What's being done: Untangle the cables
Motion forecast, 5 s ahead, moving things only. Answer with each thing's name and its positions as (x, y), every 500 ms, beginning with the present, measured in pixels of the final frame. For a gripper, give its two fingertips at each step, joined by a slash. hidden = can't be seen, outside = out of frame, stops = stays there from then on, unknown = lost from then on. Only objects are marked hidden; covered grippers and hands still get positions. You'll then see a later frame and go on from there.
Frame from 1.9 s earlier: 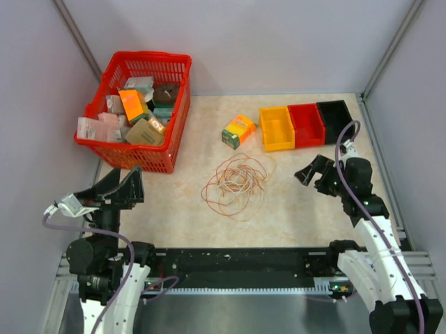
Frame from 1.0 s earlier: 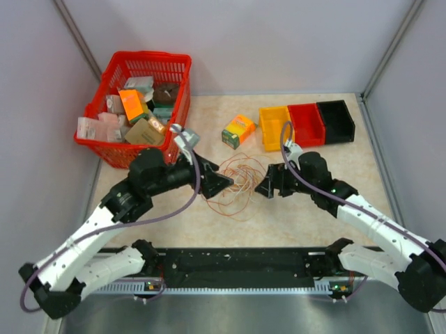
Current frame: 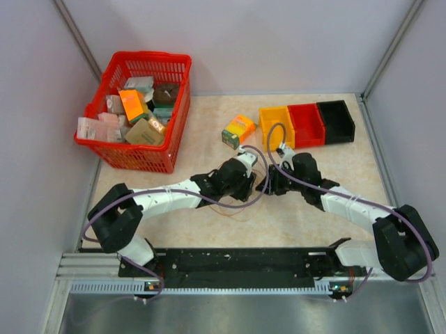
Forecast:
short white cable: (236, 180) (236, 180) (237, 179) (200, 173) (209, 160) (208, 156) (191, 141) (217, 150) (228, 160) (243, 164) (254, 169)
long white cable: (236, 185) (236, 185) (239, 187) (238, 207) stops
orange cable: (233, 186) (233, 186) (233, 188) (231, 199) stops
yellow cable: (246, 184) (246, 184) (245, 186) (245, 198) stops
robot's left gripper: (242, 187)/(251, 192) (245, 190)/(245, 190) (238, 177)/(238, 177) (189, 141)/(189, 141) (201, 128)/(201, 128) (204, 131)/(204, 131) (175, 117)/(175, 117) (216, 132)/(216, 132) (221, 137)/(221, 137) (241, 154)/(241, 154) (253, 158)/(253, 158)
robot's right gripper: (256, 188)/(262, 187) (255, 189)/(260, 189) (258, 195)/(259, 195) (263, 194)/(265, 194) (242, 177)/(254, 167) (207, 184)/(218, 173) (235, 198)/(250, 193) (235, 174)/(251, 157) (224, 179)/(239, 164) (227, 181)/(239, 163) (242, 184)/(251, 168)

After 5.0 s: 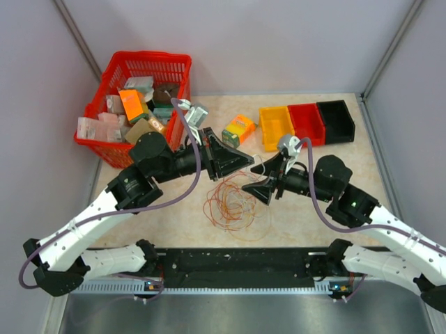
short white cable: (255, 170) (258, 160) (289, 134) (328, 132) (333, 120) (339, 118) (333, 120) (332, 115) (329, 113) (331, 120) (332, 119)
robot's left gripper: (253, 158)/(253, 158) (253, 151)/(253, 151) (230, 137)/(245, 144) (222, 156)/(238, 165) (226, 167)/(240, 179) (229, 169)/(242, 182) (230, 170)/(243, 182) (229, 169)/(243, 180) (230, 171)/(243, 181) (230, 173)/(242, 184) (230, 174)/(242, 185)
robot's right gripper: (242, 185)/(251, 169) (244, 173)/(245, 171) (280, 148)/(280, 148) (337, 110)/(337, 110) (346, 86)/(346, 86) (352, 80)/(353, 80) (338, 91)/(338, 91) (339, 77)/(339, 77) (334, 87)/(334, 87) (338, 104)/(338, 104) (333, 117)/(333, 117)

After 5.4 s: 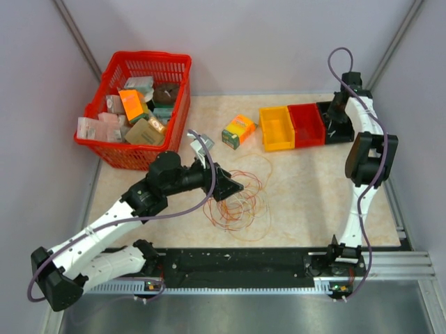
robot's left gripper: (231, 175)/(243, 186) (232, 176)/(243, 186) (231, 187)/(243, 192) (234, 198)/(242, 200) (230, 195)/(239, 195) (230, 197)/(240, 196) (231, 199)/(240, 198) (237, 191)/(237, 191) (241, 177)/(241, 177) (242, 179)/(242, 179) (234, 178)/(245, 181)
robot's right gripper: (329, 121)/(332, 122) (324, 122)/(338, 127) (283, 150)/(297, 152) (254, 205)/(262, 207) (243, 204)/(248, 205) (252, 214)/(252, 214) (251, 218)/(251, 218) (258, 217)/(258, 217) (262, 215)/(271, 214) (241, 194)/(252, 186) (245, 187)/(245, 187)

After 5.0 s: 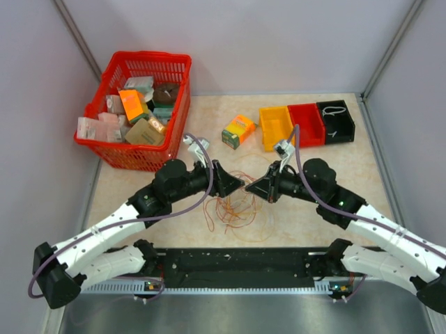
long white cable: (241, 202) (242, 190) (258, 161) (293, 130) (324, 116) (339, 116) (327, 123) (318, 128) (314, 136) (301, 128) (263, 121)
yellow cable: (247, 198) (247, 198) (248, 198) (249, 195) (250, 193) (251, 194) (250, 196) (249, 197) (249, 196) (251, 193) (252, 189)
robot's left gripper: (232, 178)/(244, 182) (226, 183)/(238, 188) (238, 194)/(238, 194) (228, 203)/(228, 203) (222, 203)/(222, 203) (224, 188)/(235, 191) (275, 170)/(283, 185) (303, 166)/(307, 183) (315, 176)/(315, 176) (280, 112)/(280, 112) (266, 81)/(266, 81)
robot's right gripper: (246, 187)/(246, 187) (250, 174)/(250, 174) (257, 151)/(257, 151) (338, 78)/(338, 78) (404, 41)/(405, 41) (350, 69)/(350, 69) (335, 92)/(335, 92) (323, 102)/(324, 102) (316, 111)/(317, 111) (310, 172)/(320, 169) (298, 153)/(324, 141)

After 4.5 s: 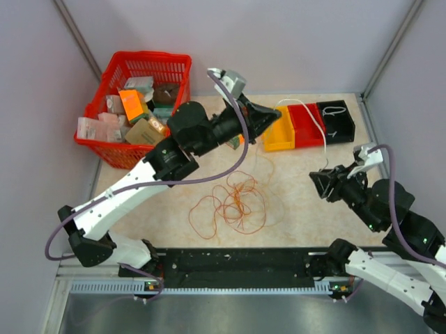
long white cable: (301, 128) (263, 121) (235, 117) (236, 126) (263, 157) (290, 135) (341, 121) (347, 114) (348, 101) (356, 96) (342, 96)
robot's left gripper: (280, 113)/(280, 113) (266, 81)/(266, 81) (256, 56)/(256, 56) (256, 77)/(256, 78) (243, 157)/(258, 177) (265, 174)/(273, 184) (252, 195)/(258, 199) (249, 196)/(257, 202) (245, 200)/(256, 212) stops
robot's right gripper: (310, 171)/(319, 169) (298, 153)/(324, 142) (250, 148)/(268, 125) (240, 133)/(240, 133) (263, 116)/(264, 116) (281, 97)/(282, 97) (372, 56)/(372, 56) (363, 64)/(363, 65) (388, 35)/(389, 35) (409, 0)/(409, 1) (392, 2)/(392, 2)

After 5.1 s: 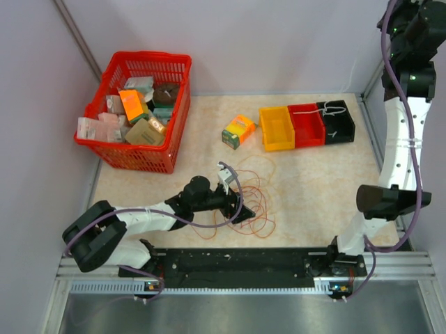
long white cable: (336, 96) (361, 89) (350, 95) (345, 110) (342, 118) (339, 120) (337, 122) (337, 124) stops
robot's left gripper: (244, 201)/(255, 214) (244, 201)/(255, 214) (244, 201)/(255, 214) (244, 201)/(255, 214) (245, 200)/(255, 214) (245, 200)/(256, 213) (245, 200)/(256, 214) (247, 200)/(257, 212) (251, 191)/(262, 204) (250, 188)/(262, 200) (247, 189)/(260, 200)
robot's right gripper: outside outside outside (371, 45)/(371, 46) (358, 63)/(358, 63) (375, 69)/(375, 70) (359, 79)/(359, 79) (340, 119)/(340, 119) (331, 126)/(338, 129) (332, 120)/(346, 126) (334, 124)/(337, 128)

